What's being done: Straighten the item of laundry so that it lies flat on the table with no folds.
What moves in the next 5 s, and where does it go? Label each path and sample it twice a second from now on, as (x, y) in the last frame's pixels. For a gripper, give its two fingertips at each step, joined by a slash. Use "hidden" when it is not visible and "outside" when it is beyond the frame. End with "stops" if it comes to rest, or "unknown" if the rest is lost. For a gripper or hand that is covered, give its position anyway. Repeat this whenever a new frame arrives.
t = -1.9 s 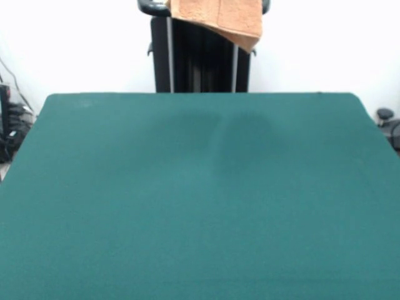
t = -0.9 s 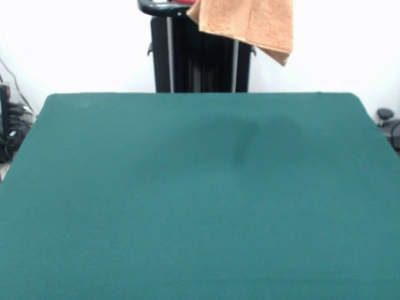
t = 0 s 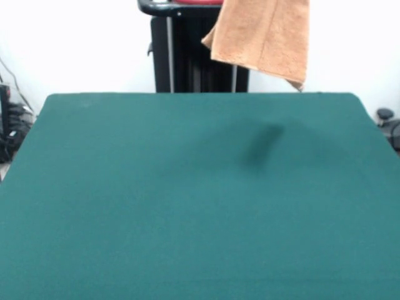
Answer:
orange towel: (262, 34) (268, 44) (266, 58) (259, 67) (258, 73) (250, 84) (242, 94) (244, 95) stops
gripper: outside outside outside outside outside outside (250, 0)/(250, 0) (257, 5)/(257, 5) (254, 11)/(254, 11) (254, 18)/(254, 18) (259, 18)/(259, 18)

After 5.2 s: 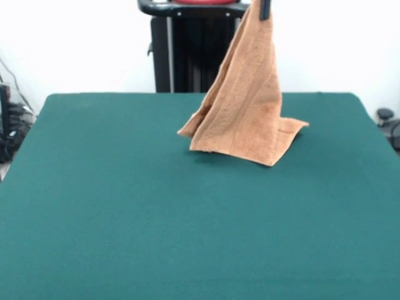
orange towel: (245, 97) (242, 97) (242, 98) (236, 99) (232, 106) (232, 110) (234, 111) (235, 112) (242, 107) (287, 59) (292, 50)
gripper: (260, 20)/(260, 20) (255, 22)/(255, 22) (256, 23)/(256, 23) (243, 31)/(243, 31) (228, 45)/(228, 45) (226, 54)/(226, 54) (229, 55)/(229, 55) (233, 55)/(233, 55) (251, 48)/(251, 48) outside outside

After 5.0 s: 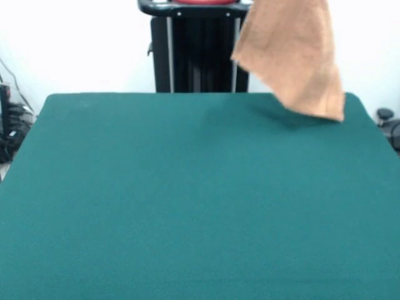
orange towel: (292, 50) (258, 61) (206, 77) (191, 92) (192, 98) (194, 100) (194, 100) (194, 100) (194, 100) (193, 109) (197, 138)
gripper: outside outside outside (170, 8)/(170, 8) (185, 21)/(185, 21) (193, 26)/(193, 26) (191, 27)/(191, 27) (191, 30)/(191, 30) (189, 30)/(189, 30) (196, 32)/(183, 29) (198, 32)/(185, 29)

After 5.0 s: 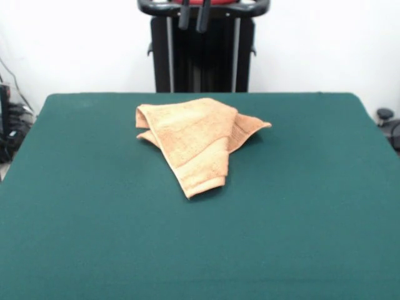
gripper: (198, 32)/(185, 29) (199, 32)/(186, 30) (215, 16)/(201, 13) outside outside outside outside outside outside outside outside

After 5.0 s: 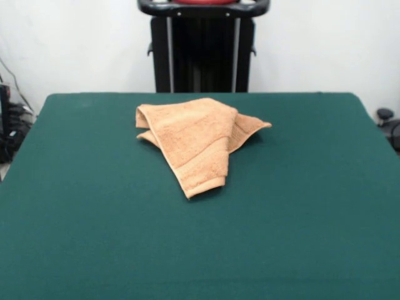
gripper: outside outside outside outside outside outside (186, 3)/(178, 3) (212, 30)/(204, 29) (238, 25)/(230, 23) (254, 33)/(245, 31) (248, 50)/(241, 48)

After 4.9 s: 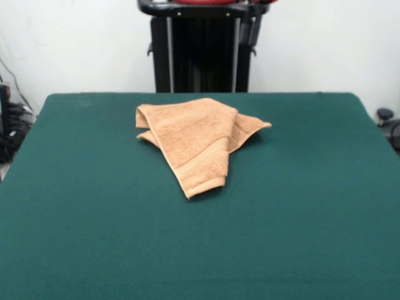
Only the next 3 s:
gripper: (249, 47)/(242, 46) (249, 62)/(244, 60) (271, 73)/(266, 69) (281, 80)/(277, 76) (254, 77)/(253, 73) (242, 66)/(243, 61) (237, 91)/(239, 85)

